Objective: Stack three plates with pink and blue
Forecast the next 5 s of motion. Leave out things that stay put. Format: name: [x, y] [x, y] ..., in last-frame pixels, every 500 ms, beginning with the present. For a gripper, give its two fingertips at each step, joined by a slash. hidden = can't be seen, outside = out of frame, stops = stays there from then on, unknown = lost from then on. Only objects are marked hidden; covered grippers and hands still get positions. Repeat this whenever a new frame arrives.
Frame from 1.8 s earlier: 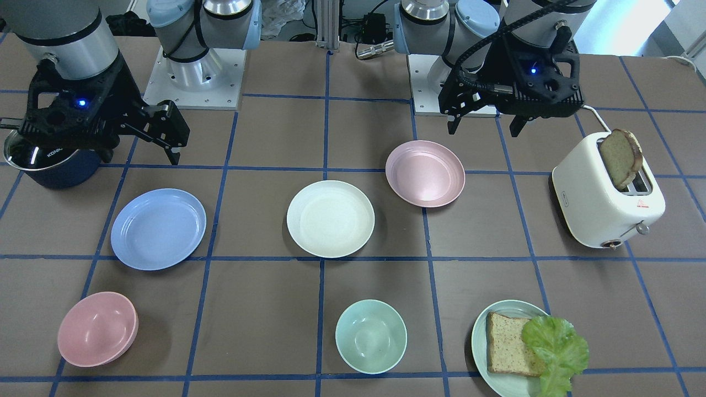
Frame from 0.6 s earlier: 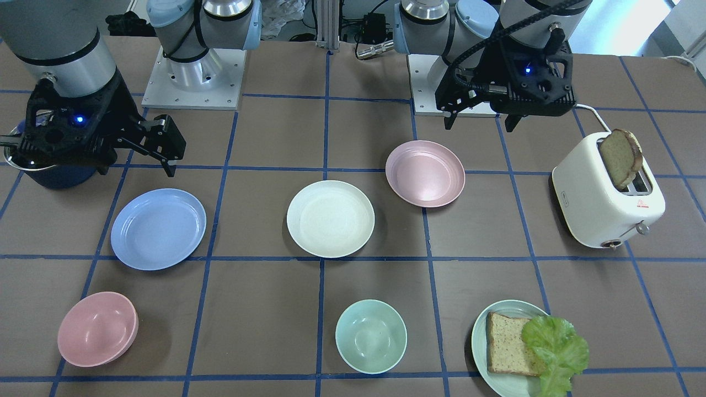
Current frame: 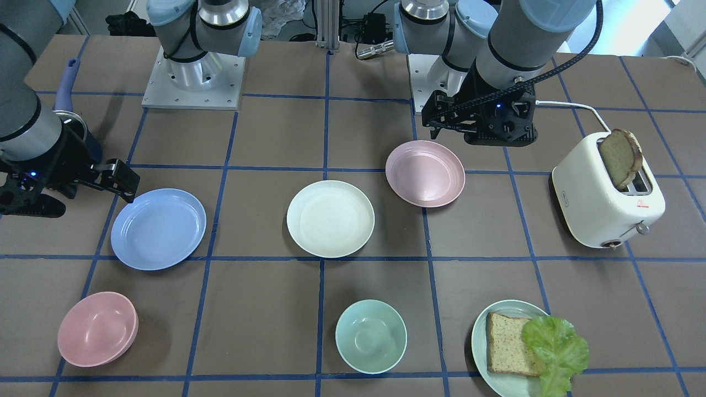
blue plate: [159, 228] [159, 228] [159, 228] [159, 228] [159, 228] [159, 228] [160, 228] [162, 227] [165, 225] [168, 222] [175, 212]
pink plate: [425, 173] [425, 173] [425, 173] [425, 173] [425, 173] [425, 173] [425, 173] [425, 178] [423, 185] [418, 192] [386, 198]
robot's left gripper: [485, 136]/[435, 134] [466, 154]/[421, 153] [443, 167]/[403, 168] [425, 174]/[389, 175] [415, 173]/[381, 173] [408, 174]/[379, 174] [402, 177]/[381, 176] [393, 179]/[389, 179] [392, 183]/[390, 183] [374, 183]/[372, 183] [335, 182]/[333, 182]
robot's right gripper: [133, 197]/[79, 193] [121, 207]/[77, 200] [139, 218]/[98, 213] [142, 221]/[102, 216] [133, 222]/[97, 217] [134, 224]/[109, 221] [131, 222]/[119, 221] [129, 221]/[124, 220] [129, 218]/[127, 218] [130, 206]/[129, 206] [143, 192]/[141, 192]

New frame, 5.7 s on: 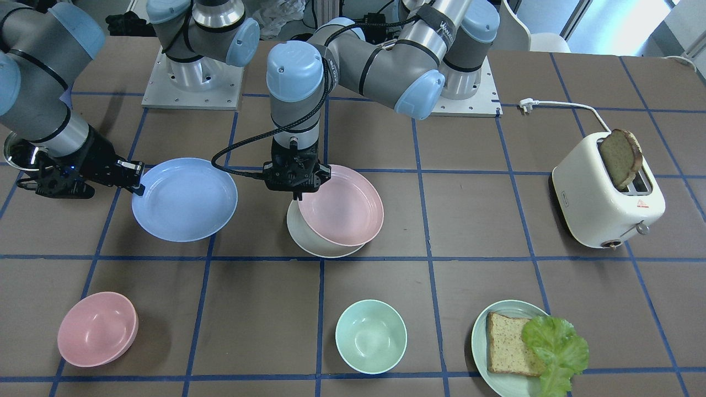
blue plate: [184, 200] [184, 200] [186, 199] [223, 190] [259, 182] [299, 187] [340, 191] [343, 193] [342, 197] [340, 201] [339, 206]
pink plate: [341, 205] [336, 211] [331, 217] stops
robot's left gripper: [300, 198]/[299, 198] [296, 203]/[295, 203] [308, 205]/[278, 204] [358, 192]/[311, 191] [422, 163]/[372, 161] [456, 148]/[404, 149] [468, 152]/[416, 154] [469, 158]/[417, 160] [471, 156]/[419, 158] stops
robot's right gripper: [143, 192]/[141, 192] [143, 192]/[141, 192] [143, 191]/[141, 191] [164, 183]/[162, 183] [223, 172]/[221, 172] [287, 179]/[285, 179] [302, 188]/[301, 189] [303, 190]/[301, 190] [301, 196]/[300, 197] [301, 204]/[299, 205] [297, 209]/[295, 210]

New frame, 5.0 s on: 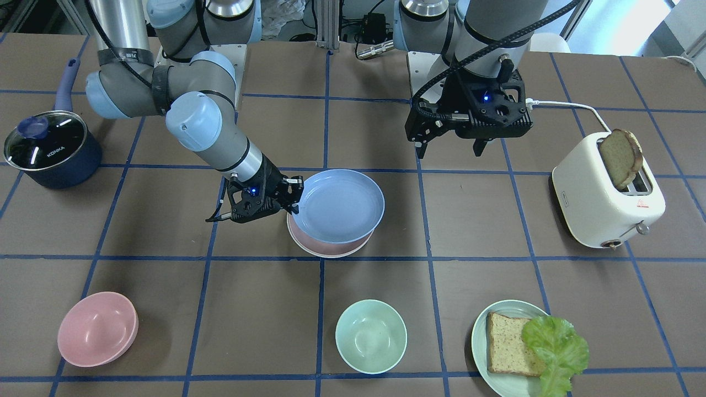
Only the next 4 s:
robot's right gripper: [297, 209]/[295, 210] [293, 212]/[292, 213] [298, 211]/[283, 216] [286, 210]/[247, 220] [209, 186]/[163, 186] [187, 143]/[134, 141] [197, 132]/[142, 131] [194, 137]/[139, 137] [192, 141]/[136, 141]

